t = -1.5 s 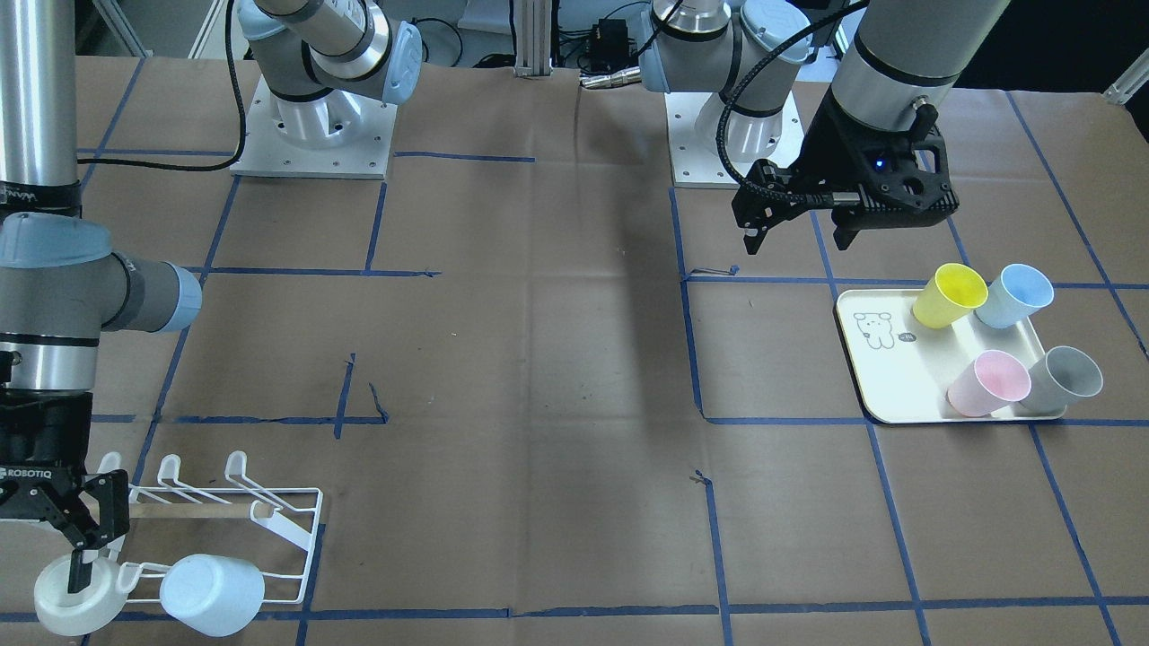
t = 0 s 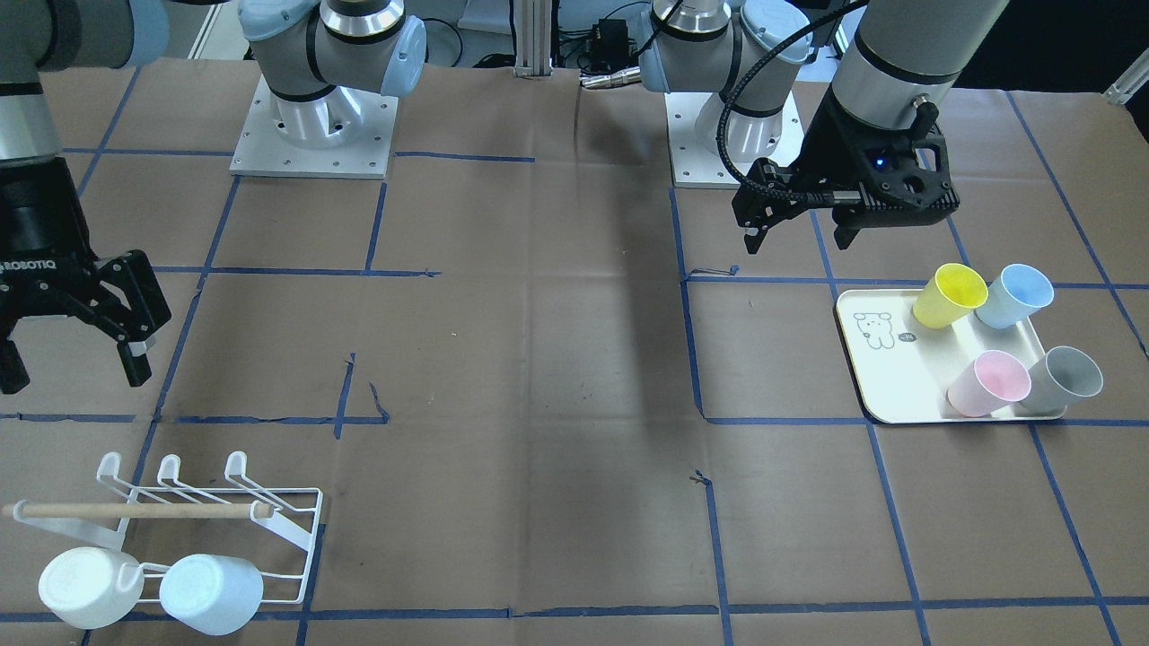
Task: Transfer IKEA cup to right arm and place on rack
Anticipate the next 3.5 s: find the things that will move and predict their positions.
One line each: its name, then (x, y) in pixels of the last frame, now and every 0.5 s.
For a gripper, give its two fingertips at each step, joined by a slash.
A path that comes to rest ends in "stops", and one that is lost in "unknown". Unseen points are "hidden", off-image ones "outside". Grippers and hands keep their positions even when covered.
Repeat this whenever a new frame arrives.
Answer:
robot's right gripper: (138, 387)/(24, 394) (224, 287)/(128, 290) (305, 237)/(213, 237) (335, 209)/(243, 207) stops

